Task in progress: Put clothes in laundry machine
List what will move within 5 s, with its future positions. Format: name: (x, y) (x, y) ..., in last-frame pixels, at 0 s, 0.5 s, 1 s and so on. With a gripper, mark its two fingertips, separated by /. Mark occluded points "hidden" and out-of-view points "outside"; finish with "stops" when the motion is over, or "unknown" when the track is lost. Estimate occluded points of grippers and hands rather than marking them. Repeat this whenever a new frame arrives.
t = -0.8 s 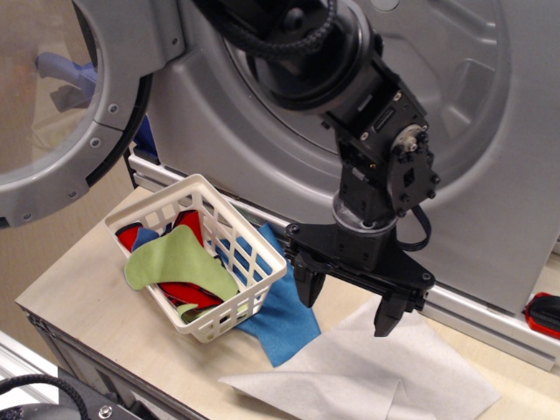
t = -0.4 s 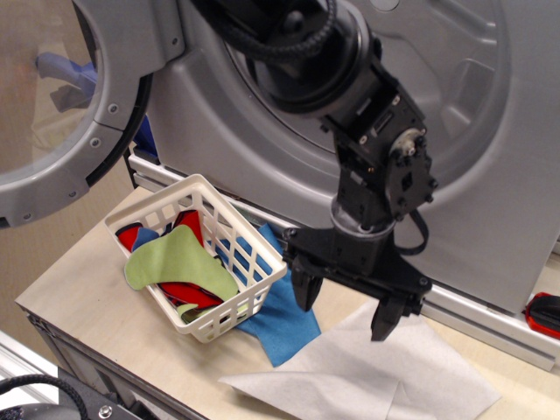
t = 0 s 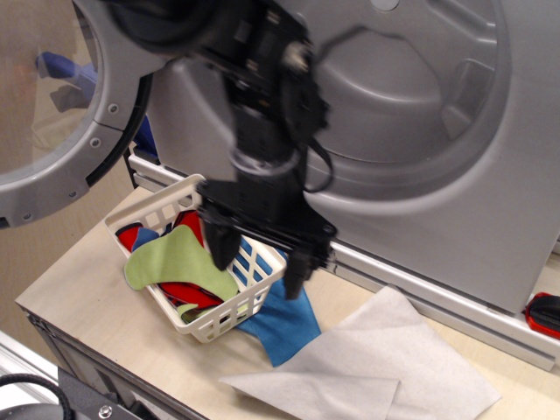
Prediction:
green sock: (178, 262) (178, 262) (178, 262) (193, 269) (207, 277) (212, 284) (211, 275) (234, 251) (306, 206) (343, 167) (346, 153)
black robot gripper: (221, 268)/(291, 297) (174, 247)/(238, 273) (127, 226)/(184, 249) (154, 251)/(213, 275) (177, 271)/(237, 295) (200, 285)/(221, 293) (211, 268)/(220, 271) (220, 239)/(231, 242) (289, 179)/(300, 183) (342, 129)/(353, 132) (358, 111)/(369, 114)

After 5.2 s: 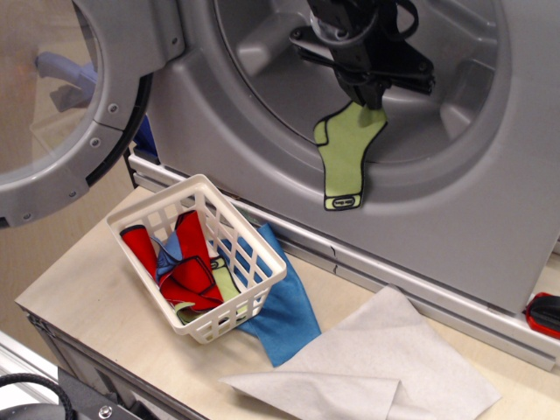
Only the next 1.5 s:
green sock: (347, 150) (337, 161) (336, 168) (335, 172)
black robot gripper: (363, 106)/(374, 109) (360, 122)/(371, 126) (347, 116)/(385, 132) (335, 108)/(399, 135)

